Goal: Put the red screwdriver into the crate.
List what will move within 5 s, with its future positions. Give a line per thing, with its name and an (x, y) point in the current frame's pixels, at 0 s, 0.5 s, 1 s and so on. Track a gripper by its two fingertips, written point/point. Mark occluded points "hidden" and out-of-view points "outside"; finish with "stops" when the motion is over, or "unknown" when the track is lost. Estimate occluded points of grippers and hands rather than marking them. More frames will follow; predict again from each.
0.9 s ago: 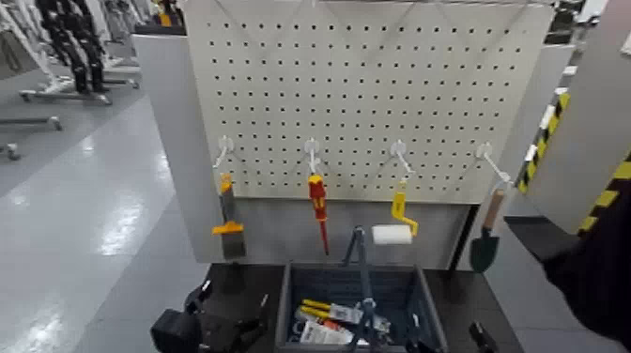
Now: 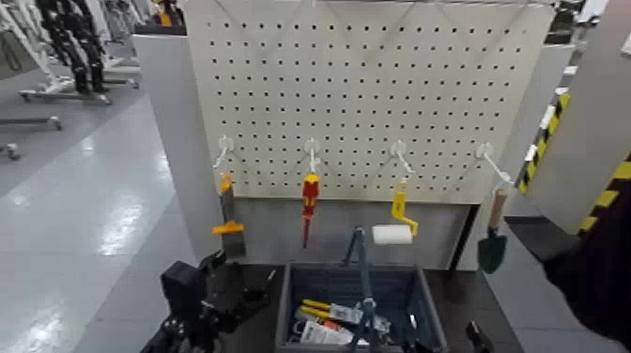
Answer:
red screwdriver: (310, 205) (317, 206) (312, 207) (313, 206) (315, 206) (314, 205) (317, 208) (317, 207) (316, 208) (310, 223) (313, 254)
robot's left gripper: (225, 258)/(274, 278) (244, 232)/(288, 255) (264, 210)/(304, 235) (281, 193)/(315, 220) (297, 184)/(327, 212) (312, 188)/(335, 207) (322, 194)/(329, 199) (322, 192)/(328, 197) (323, 193)/(330, 198) (313, 211)/(320, 215) (318, 238)/(324, 241)

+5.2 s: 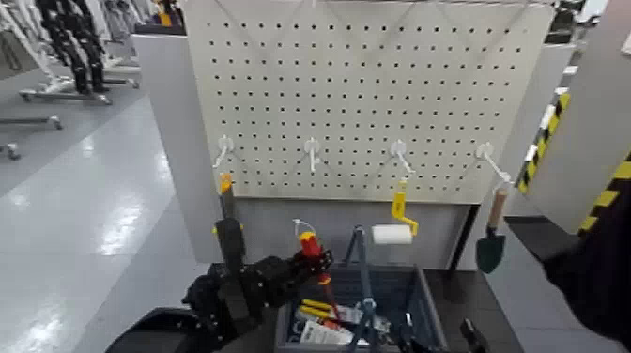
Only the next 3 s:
red screwdriver: (317, 266) (324, 294) (316, 317) (307, 323) stops
robot's left gripper: (323, 252)/(329, 255) (328, 272)/(336, 273) (309, 272)/(335, 271) (288, 246)/(324, 252) (256, 244)/(301, 256) (224, 262)/(275, 276) (212, 281)/(265, 296)

